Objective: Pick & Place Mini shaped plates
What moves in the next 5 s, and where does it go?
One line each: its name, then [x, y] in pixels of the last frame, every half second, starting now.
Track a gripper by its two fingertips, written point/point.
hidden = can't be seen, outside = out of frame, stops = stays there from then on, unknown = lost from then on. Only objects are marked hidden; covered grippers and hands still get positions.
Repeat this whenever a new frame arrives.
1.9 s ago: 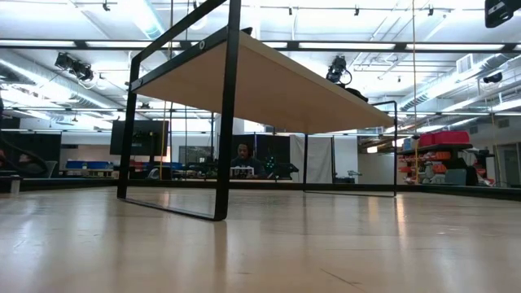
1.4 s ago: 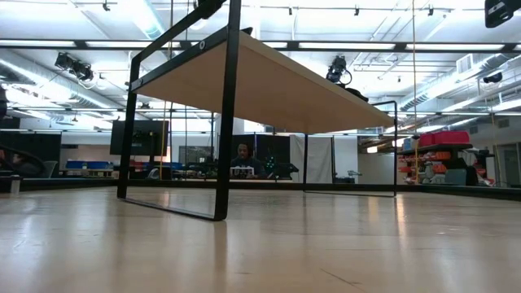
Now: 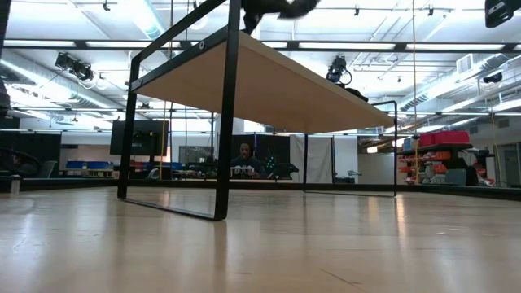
small black plate: [295, 2] [306, 45] [309, 66] [311, 70] hidden hidden hidden hidden hidden hidden hidden
robot's left gripper: [290, 3]/[290, 3] [295, 50]/[295, 49] [296, 67]/[296, 67] [297, 73]/[297, 73] [296, 75]/[297, 71] [292, 74]/[292, 69] [260, 37]/[260, 35] [212, 14]/[211, 13] [176, 26]/[176, 25] [153, 62]/[153, 62] [134, 76]/[134, 76]

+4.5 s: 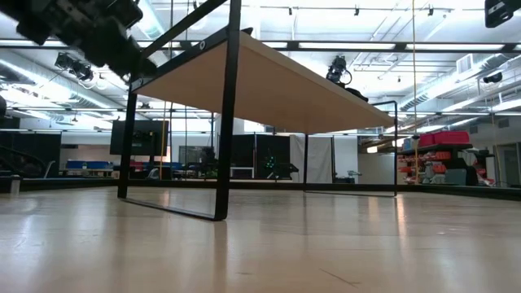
robot's left gripper: [153, 62]/[153, 62] [134, 76]/[134, 76] [128, 81]/[127, 80] [120, 77]/[120, 77] [116, 60]/[116, 59] [117, 61]/[117, 61] [118, 57]/[118, 57] stops
robot's right gripper: outside outside outside outside outside outside outside outside outside outside [425, 40]/[424, 40]

